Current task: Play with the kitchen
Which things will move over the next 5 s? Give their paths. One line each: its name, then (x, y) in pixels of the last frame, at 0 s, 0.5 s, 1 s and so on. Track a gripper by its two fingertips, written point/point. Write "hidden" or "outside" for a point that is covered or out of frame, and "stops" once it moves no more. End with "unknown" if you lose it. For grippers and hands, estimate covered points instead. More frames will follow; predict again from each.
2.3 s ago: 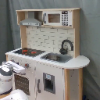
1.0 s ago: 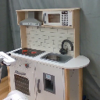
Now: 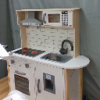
gripper: (8, 47)/(12, 52) (13, 42)/(17, 48) (18, 36)/(21, 44) (22, 34)/(23, 43) (25, 35)/(25, 44) (31, 36)/(29, 45) (36, 38)/(33, 47) (40, 40)/(36, 48) (45, 43)/(39, 50) (48, 48)/(41, 54) (51, 54)/(43, 59)

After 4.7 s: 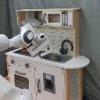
small steel pot: (53, 58) (53, 58) (53, 58) (53, 58) (53, 58) (53, 58) (53, 58) (52, 58) (49, 55) (44, 49) (40, 44)
gripper: (49, 50)/(41, 56) (51, 52)/(43, 58) (52, 50)/(44, 55) (54, 51)/(46, 55) (54, 51)/(46, 56) (53, 55)/(45, 59) (54, 57)/(45, 60) (48, 60)/(48, 60) (46, 57)/(46, 57) (43, 51)/(43, 51) (34, 46)/(34, 46)

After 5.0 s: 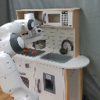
small steel pot: (40, 44) (32, 43) (28, 43) (27, 43) (26, 43) (25, 43) (26, 43) (25, 46) (24, 48) (25, 48) (25, 48)
gripper: (34, 46)/(34, 46) (27, 45)/(27, 45) (24, 45)/(24, 45) (23, 45)/(23, 45) (22, 45)/(22, 45) (21, 46)/(21, 46) (22, 46)/(22, 46) (21, 49)/(21, 49) (20, 50)/(20, 50) (23, 49)/(20, 51) (23, 46)/(18, 49)

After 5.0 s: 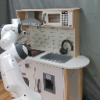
gripper: (23, 46)/(18, 49) (27, 41)/(22, 45) (28, 38)/(23, 43) (26, 38)/(21, 43) (23, 37)/(19, 42) (21, 35)/(18, 41) (17, 35)/(15, 40) (11, 35)/(10, 40) (6, 35)/(5, 41) (2, 37)/(2, 42) (3, 37)/(4, 42)

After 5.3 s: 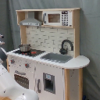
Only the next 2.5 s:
gripper: (3, 37)/(4, 42) (3, 37)/(4, 43) (3, 38)/(5, 44) (3, 39)/(5, 45) (4, 40)/(6, 45) (4, 40)/(7, 46)

